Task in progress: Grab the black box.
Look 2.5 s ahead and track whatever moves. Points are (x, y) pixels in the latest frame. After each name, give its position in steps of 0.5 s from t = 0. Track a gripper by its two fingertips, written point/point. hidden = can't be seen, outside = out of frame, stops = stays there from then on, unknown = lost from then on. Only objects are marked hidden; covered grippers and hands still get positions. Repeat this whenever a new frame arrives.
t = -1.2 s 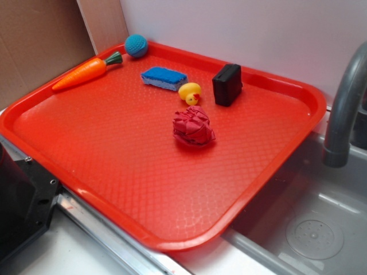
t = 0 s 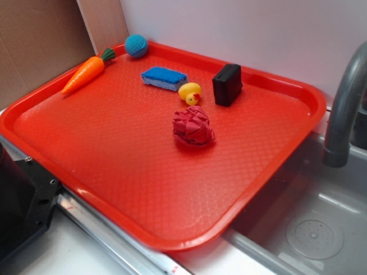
robot's right gripper: outside (118, 9)/(164, 9) (170, 43)/(213, 42) (197, 72)/(237, 70) (208, 79)/(247, 79) (212, 92)/(249, 94)

